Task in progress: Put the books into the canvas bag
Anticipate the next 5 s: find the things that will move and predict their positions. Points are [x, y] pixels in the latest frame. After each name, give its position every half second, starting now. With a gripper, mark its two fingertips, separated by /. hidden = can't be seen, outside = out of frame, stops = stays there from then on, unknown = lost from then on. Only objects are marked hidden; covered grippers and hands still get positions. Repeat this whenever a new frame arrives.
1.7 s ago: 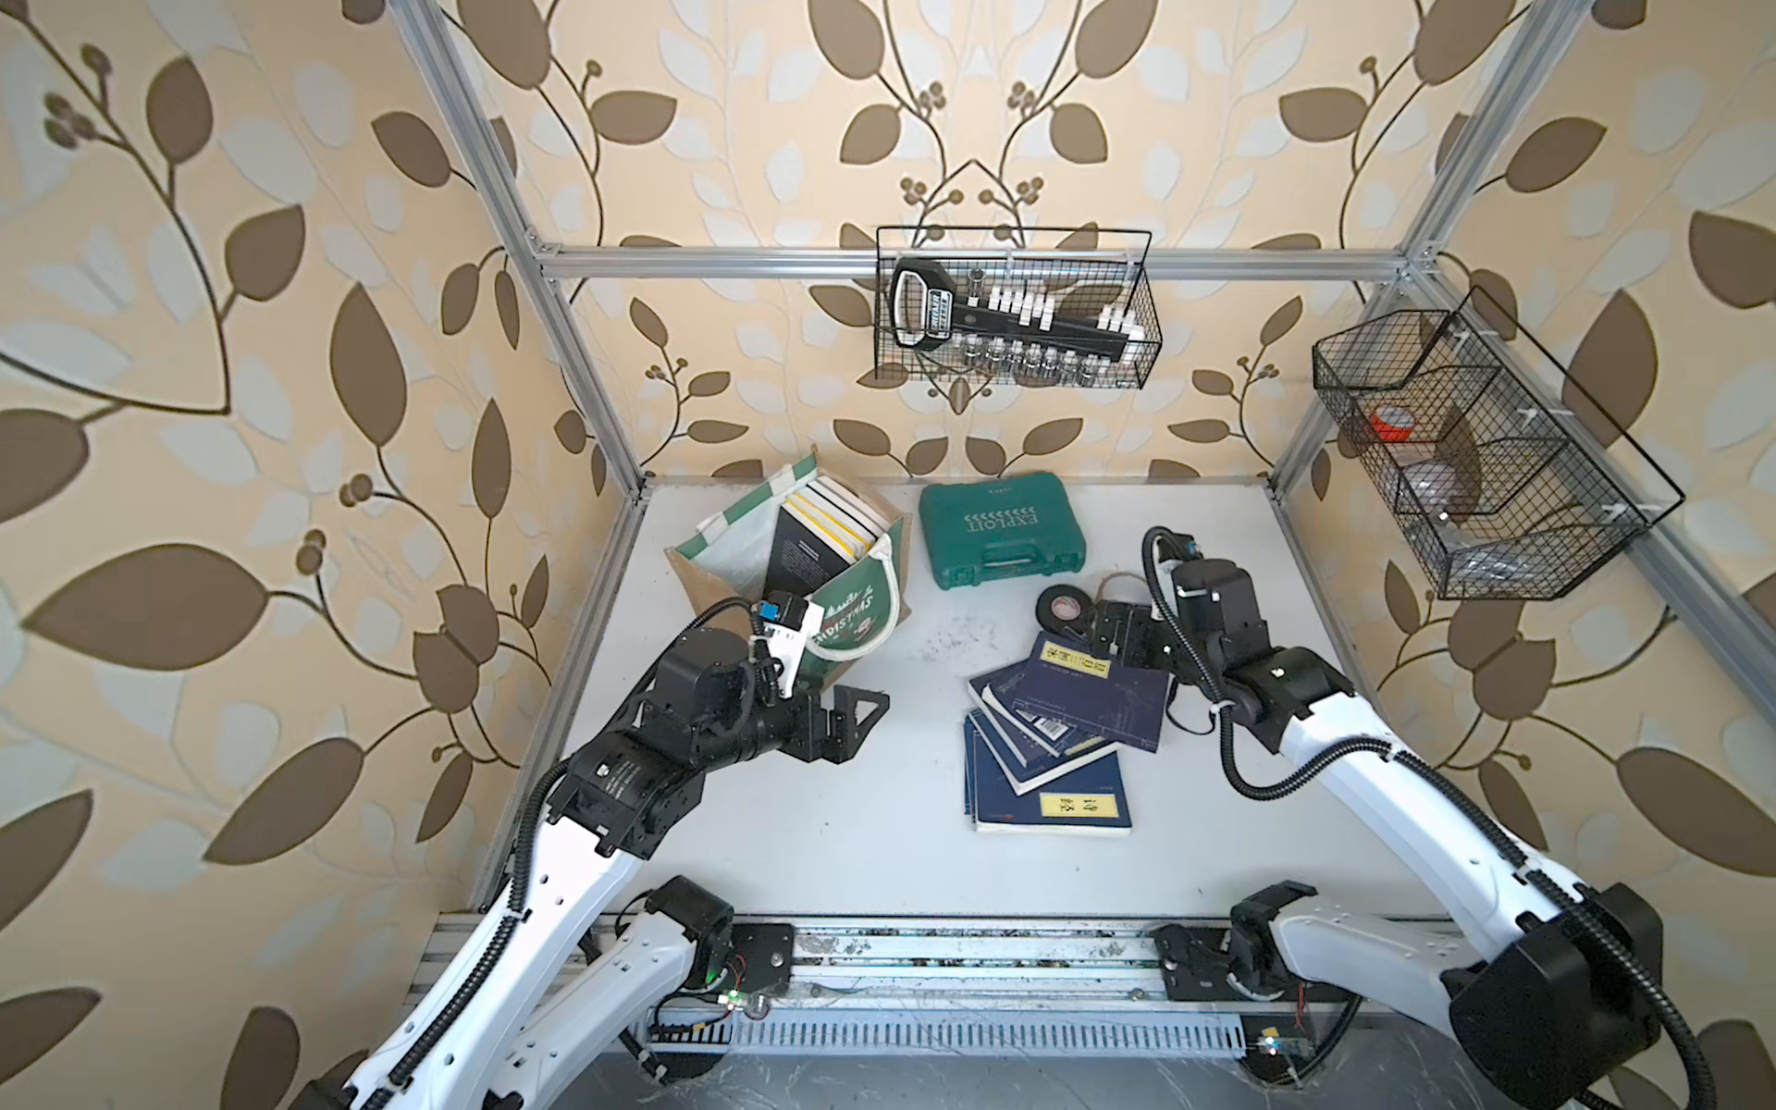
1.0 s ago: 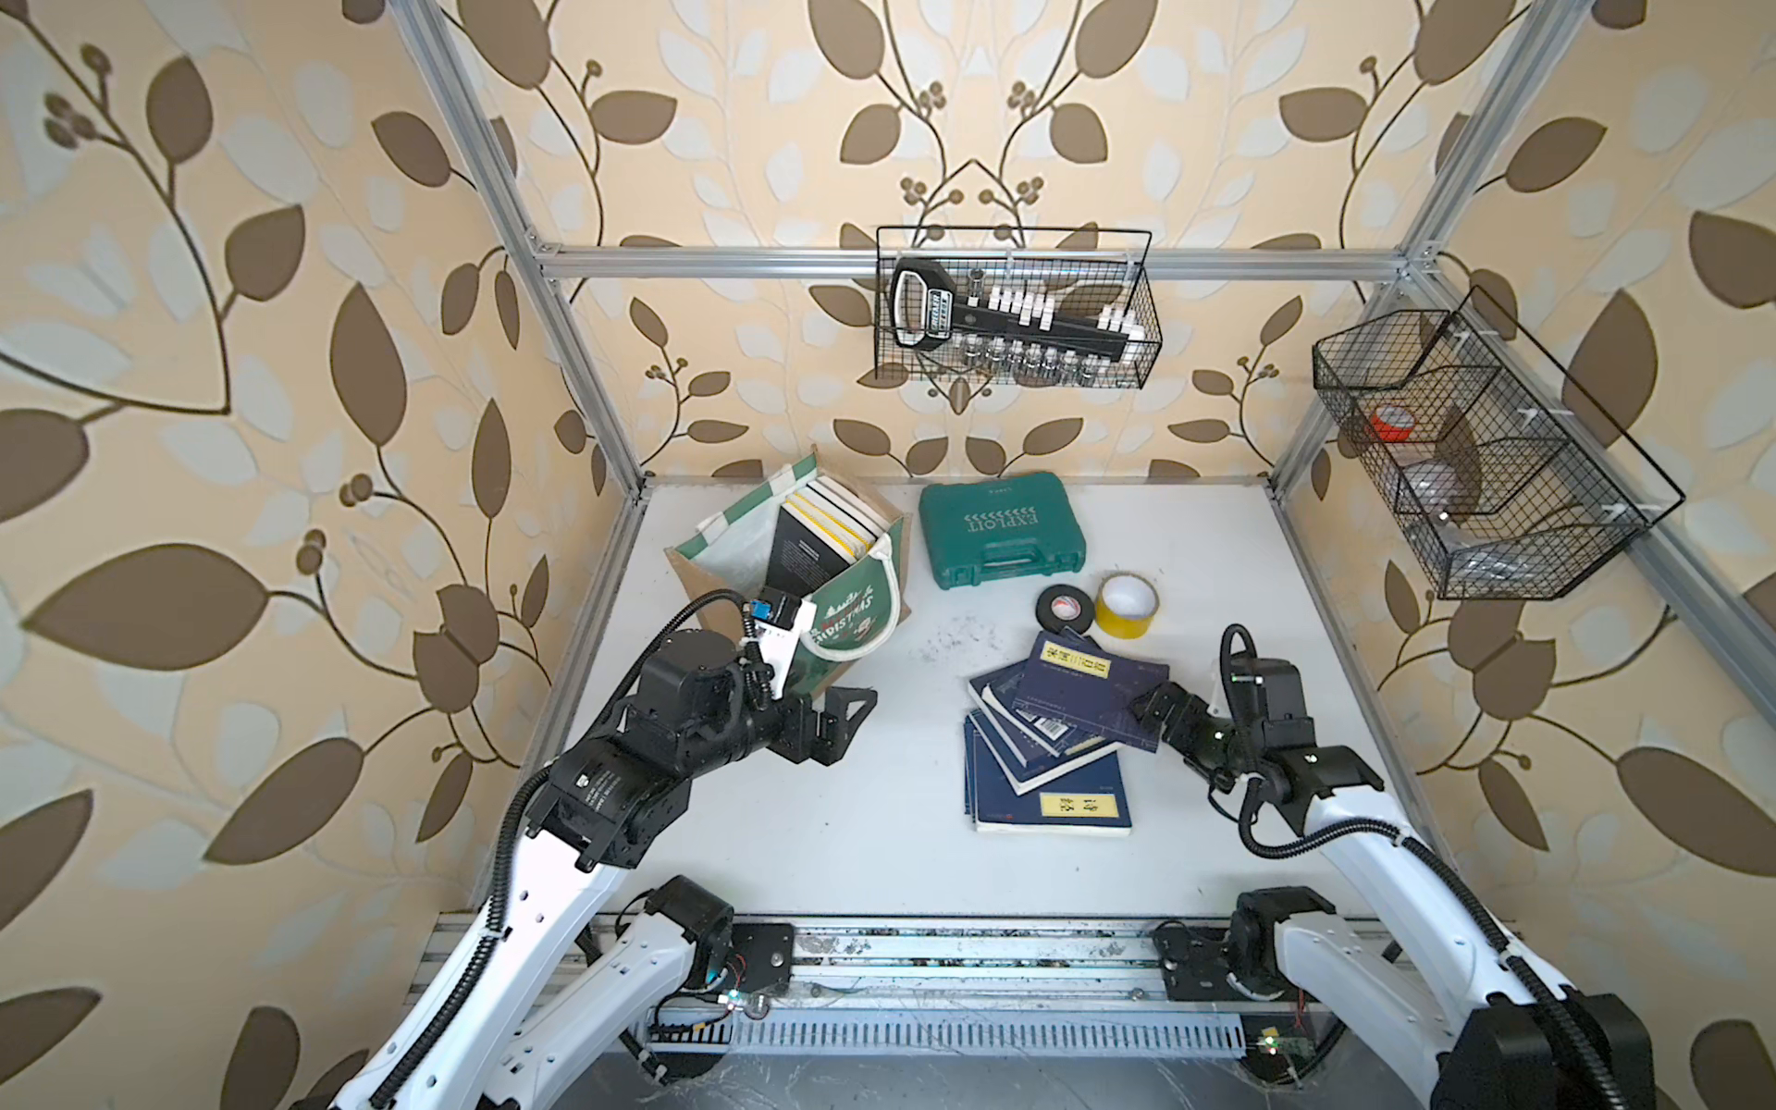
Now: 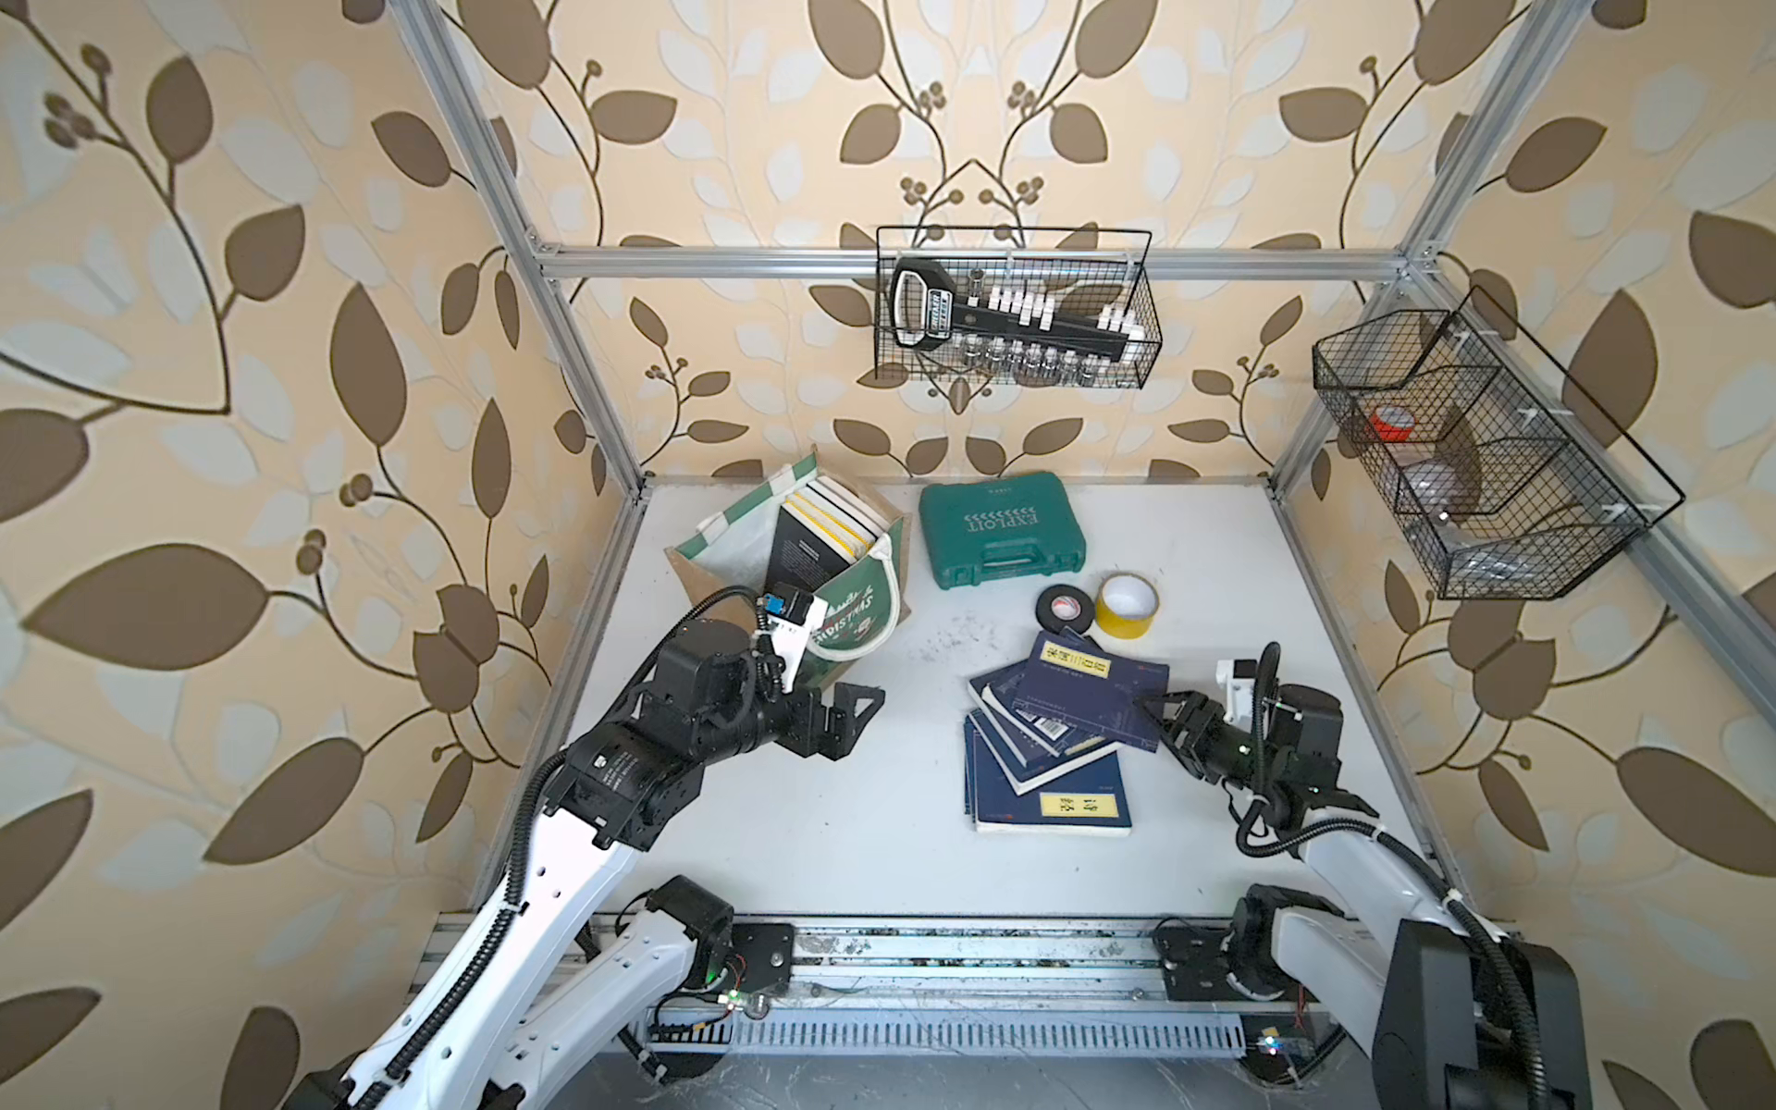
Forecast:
dark navy book with yellow label: [1091, 691] [1085, 681] [1092, 651] [1086, 588] [985, 498] [878, 458] [841, 497] [815, 523] [803, 545] [796, 566] [794, 577]
robot's left gripper: [817, 669]/[881, 697] [815, 668]/[880, 695] [813, 667]/[877, 694] [806, 665]/[872, 691] [783, 657]/[854, 679] [725, 614]/[811, 623] [727, 611]/[813, 628] [724, 637]/[809, 655] stops
robot's right gripper: [1137, 700]/[1151, 724] [1143, 709]/[1145, 712] [1151, 689]/[1152, 690] [1164, 611]/[1165, 611] [1063, 492]/[1064, 492] [933, 420]/[934, 420] [892, 445]/[894, 444] [854, 488]/[856, 487] [835, 516]/[837, 514] [822, 520]/[825, 518] [809, 514]/[837, 495]

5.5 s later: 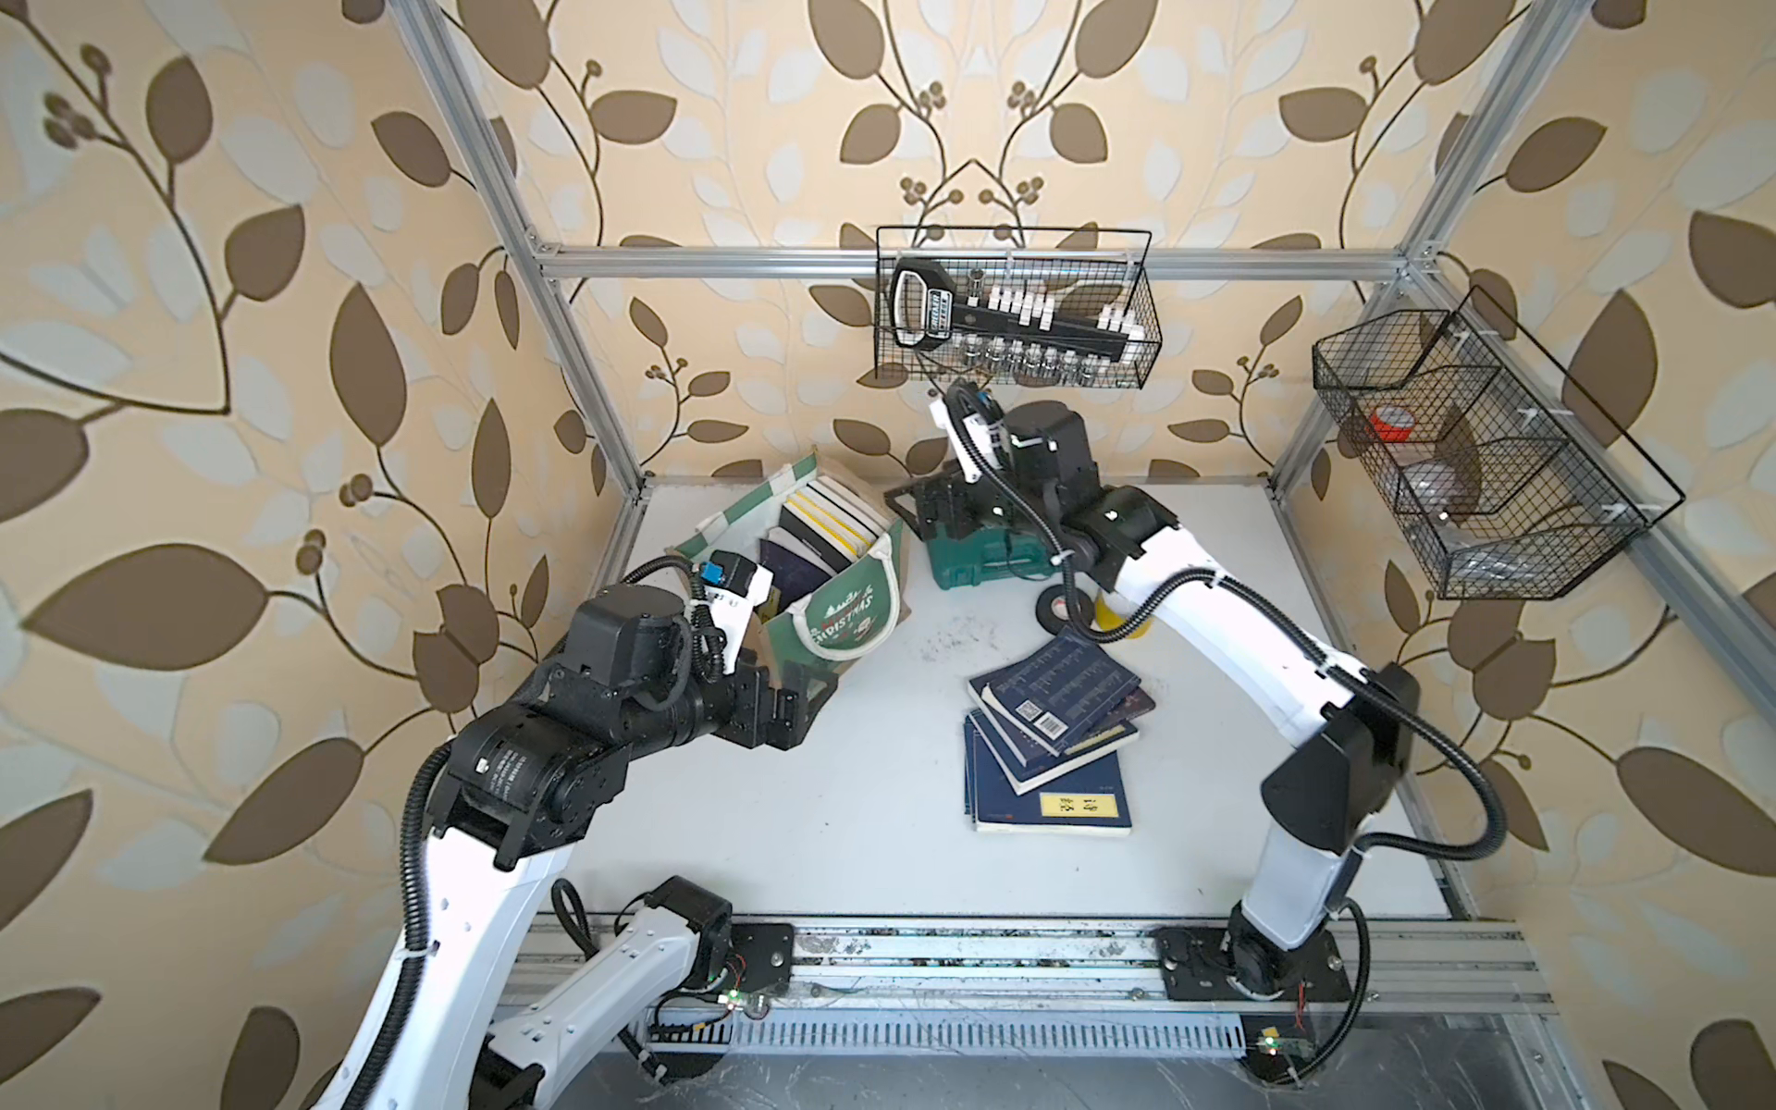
blue book with white text and barcode: [1060, 694] [1060, 694] [1060, 694] [1058, 694] [1043, 686] [1018, 671] [1015, 668] [1013, 665] [1017, 660] [1015, 655] [1002, 684]
robot's left gripper: [760, 659]/[836, 681] [832, 669]/[892, 687] [874, 690]/[930, 696] [897, 718]/[956, 719] [915, 720]/[975, 721] [921, 721]/[981, 717] [940, 711]/[987, 701] [939, 692]/[980, 677] [955, 684]/[969, 677] [957, 667]/[963, 665] [947, 645]/[953, 646]
robot's right gripper: [890, 496]/[944, 471] [1083, 631]/[1135, 643] [1083, 656]/[1128, 672] [1074, 658]/[1119, 668] [1078, 658]/[1123, 670] [1048, 671]/[1090, 675] [1041, 669]/[1083, 672] [1029, 662]/[1072, 663] [1008, 664]/[1050, 662] [1011, 673]/[1052, 669] [1028, 635]/[1061, 605]

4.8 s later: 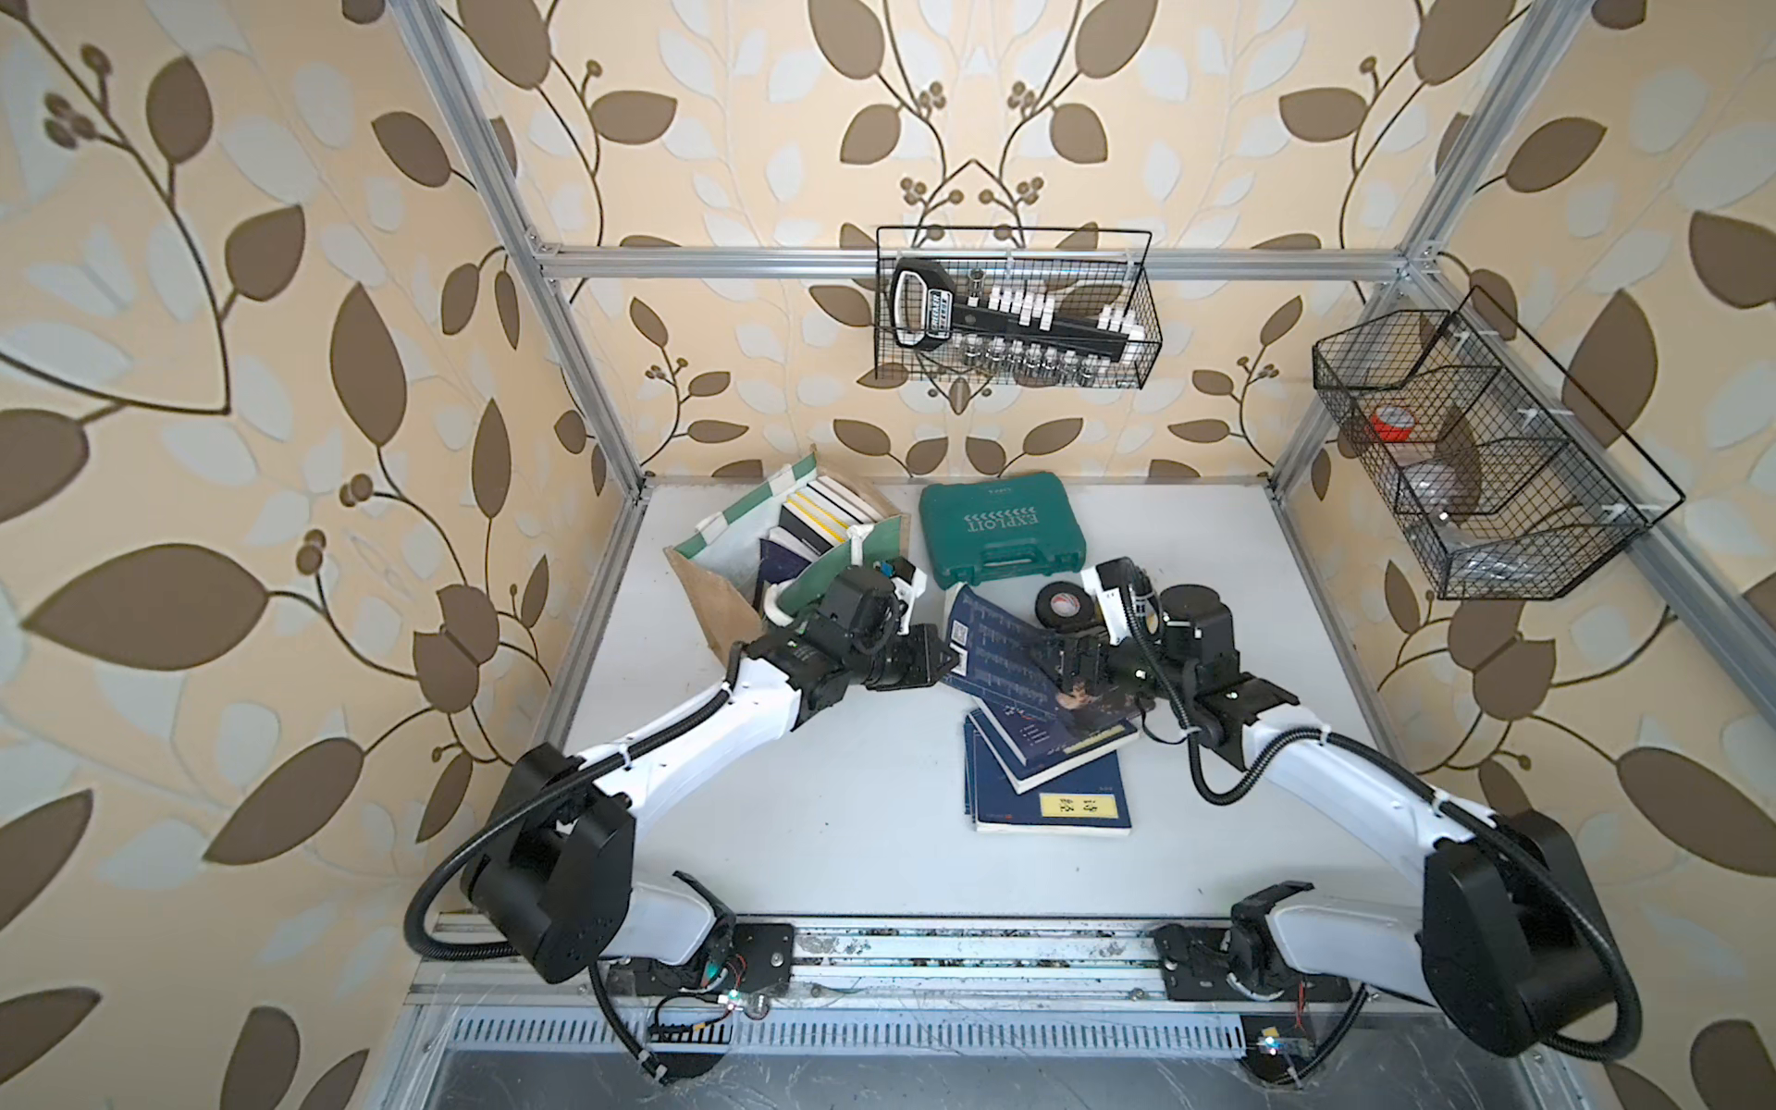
blue book with white text and barcode: [1010, 652] [989, 733] [979, 762] [963, 727] [947, 692] [909, 596] [832, 467] [797, 456] [873, 450] [958, 418] [965, 428]
robot's left gripper: [948, 656]/[954, 656] [927, 703]/[932, 707] [919, 735]/[922, 740] [913, 739]/[917, 745] [877, 695]/[919, 744] [736, 644]/[820, 664] [667, 628]/[756, 620] [682, 623]/[769, 613] [745, 588]/[802, 568] [758, 576]/[811, 549] [756, 588]/[813, 557]
robot's right gripper: [1022, 649]/[1060, 634] [1020, 669]/[1036, 619] [983, 747]/[972, 698] [969, 715]/[965, 703] [959, 694]/[958, 691] [938, 540]/[939, 537] [856, 393]/[858, 391] [808, 422]/[811, 421] [918, 402]/[921, 400] [1014, 390]/[1018, 388] [1011, 399]/[1015, 397]

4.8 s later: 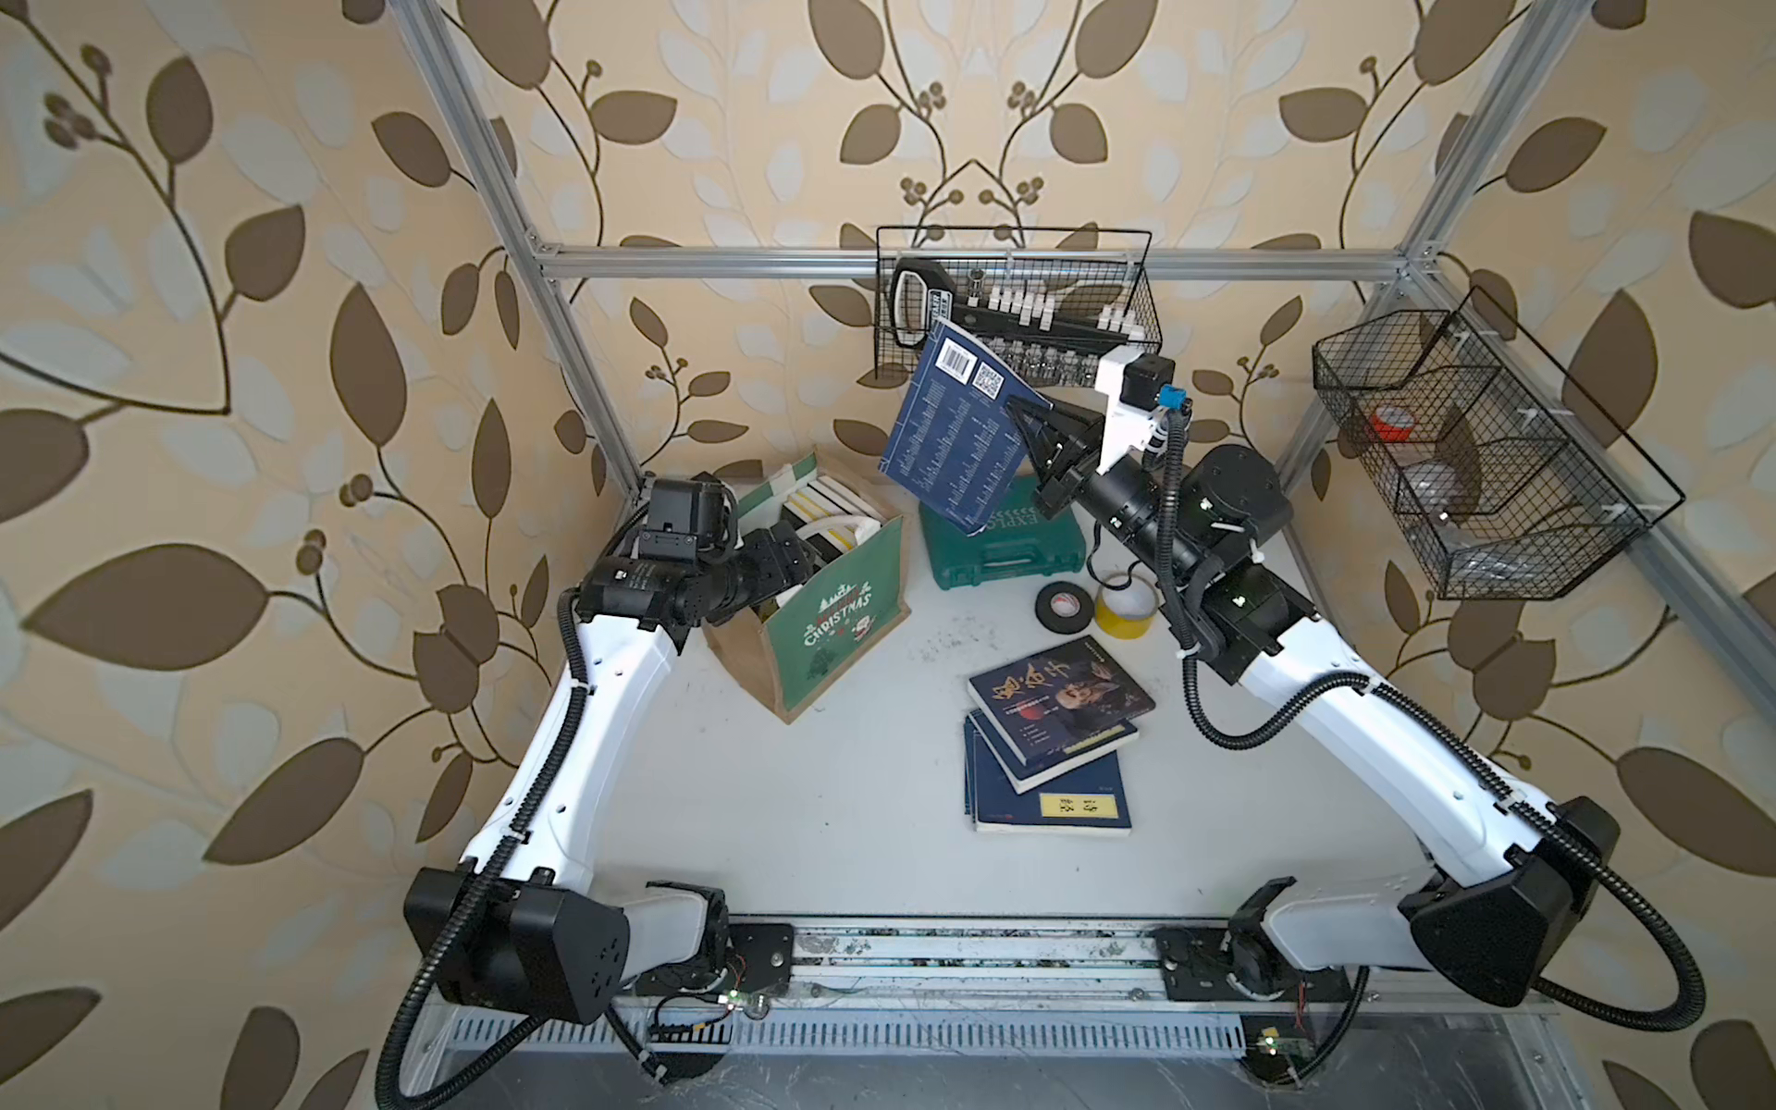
blue book with white text and barcode: [963, 425] [968, 434] [974, 444] [974, 446] [972, 451] [976, 447] [966, 450] [880, 459] [804, 494] [774, 555] [788, 583]
robot's left gripper: [753, 585]/[811, 554] [768, 595]/[807, 568] [793, 573]/[798, 569] [799, 584]/[830, 560] [809, 583]/[822, 573] [824, 573]/[828, 571] [850, 610]/[889, 616] [749, 606]/[824, 595] [682, 639]/[762, 613] [688, 608]/[767, 580] [696, 608]/[773, 578]
robot's right gripper: [1012, 399]/[1015, 396] [1009, 405]/[1012, 403] [1020, 416]/[1023, 414] [1019, 422]/[1023, 420] [1017, 424]/[1021, 422] [1023, 422]/[1027, 420] [1015, 425]/[1018, 423] [921, 421]/[924, 418] [816, 465]/[819, 463] [797, 514]/[800, 513] [800, 530]/[817, 523]

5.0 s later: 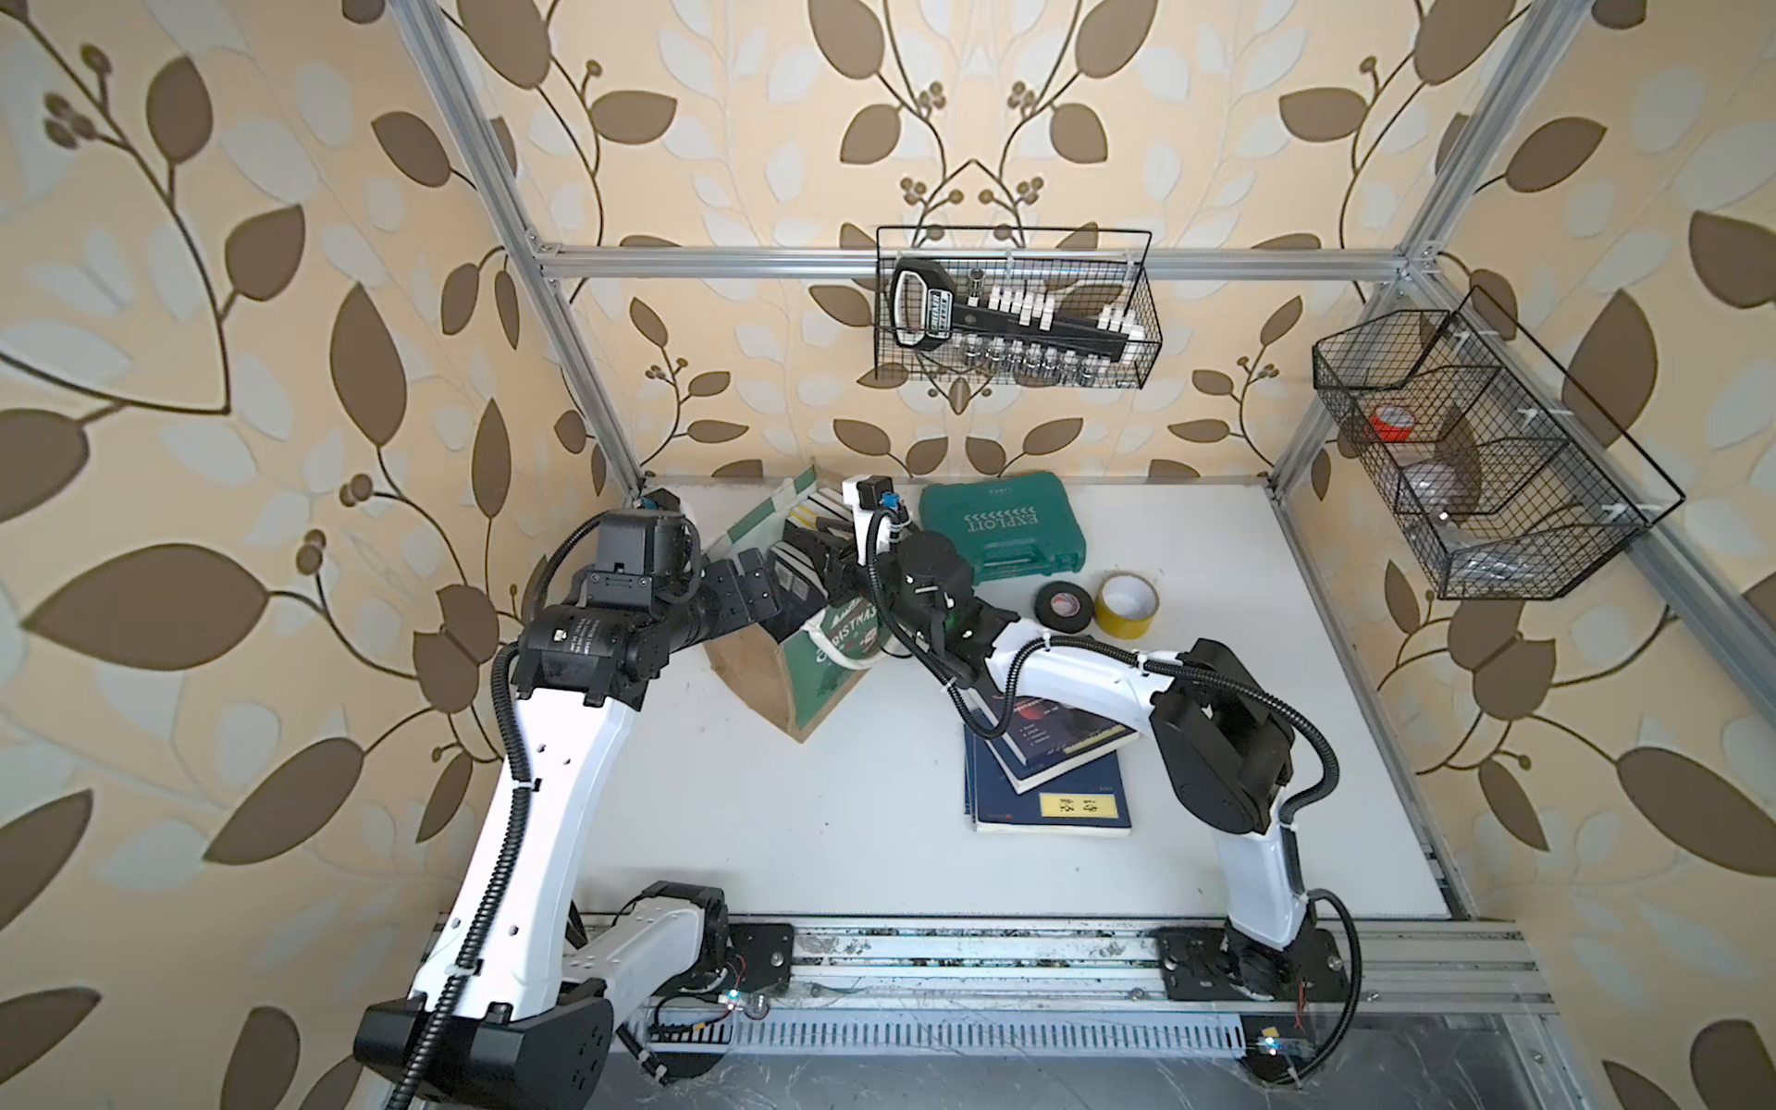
blue book with white text and barcode: [788, 583] [791, 591] [816, 591] [824, 591] [824, 591] [824, 591] [824, 591] [824, 591] hidden hidden hidden
dark illustrated book with gold lettering: [1060, 702] [1060, 702] [1060, 702] [1060, 702] [1049, 700] [1046, 684] [1041, 617] [1008, 494] [862, 507] [814, 545] [816, 565]
robot's left gripper: [696, 608]/[773, 578] [731, 628]/[801, 603] [857, 679]/[922, 684] [889, 687]/[953, 695] [925, 699]/[987, 715] [907, 686]/[973, 705] [860, 661]/[932, 686] [709, 659]/[789, 638] stops
robot's right gripper: [800, 530]/[817, 522] [860, 507]/[915, 485] [1105, 566]/[1162, 580] [1131, 650]/[1178, 683] [1108, 686]/[1139, 714] [1124, 665]/[1125, 667] [1129, 623]/[1132, 623] [1117, 474]/[1120, 471] [921, 449]/[922, 444] [866, 502]/[867, 498] [874, 528]/[877, 525]

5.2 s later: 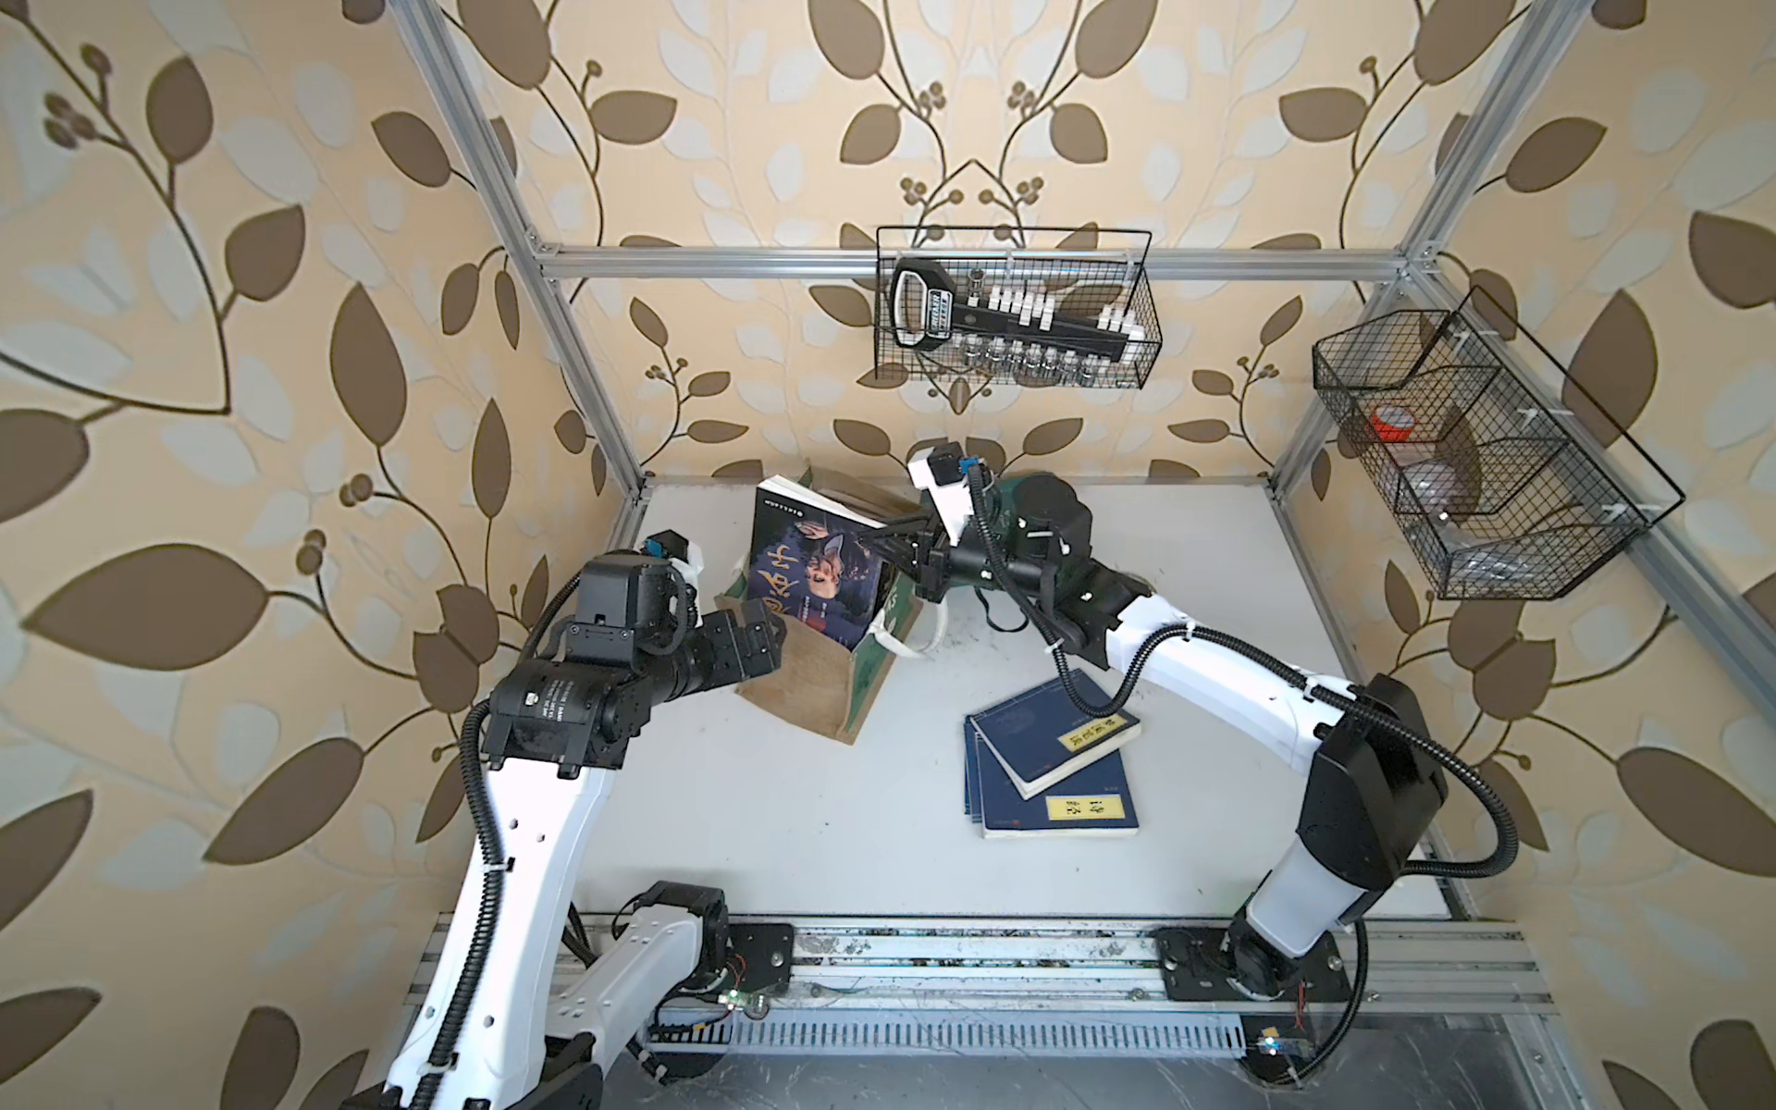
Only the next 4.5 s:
blue book with yellow label: [1055, 733] [1055, 733] [1055, 733] [1055, 733] [1055, 733] [1050, 728] [1061, 684] [1052, 615] [941, 484] [827, 492]
robot's left gripper: [704, 650]/[782, 629] [710, 648]/[787, 627] [790, 660]/[854, 654] [907, 710]/[966, 726] [937, 721]/[999, 733] [940, 715]/[1002, 727] [931, 716]/[995, 729] [891, 667]/[961, 691] [781, 639]/[864, 645] [717, 656]/[803, 643]
robot's right gripper: [862, 534]/[864, 531] [859, 554]/[869, 540] [962, 553]/[1004, 530] [1100, 627]/[1151, 650] [1088, 720]/[1138, 753] [1099, 719]/[1113, 731] [1113, 688]/[1116, 689] [1121, 583]/[1124, 583] [1014, 436]/[1016, 434] [865, 448]/[867, 447]

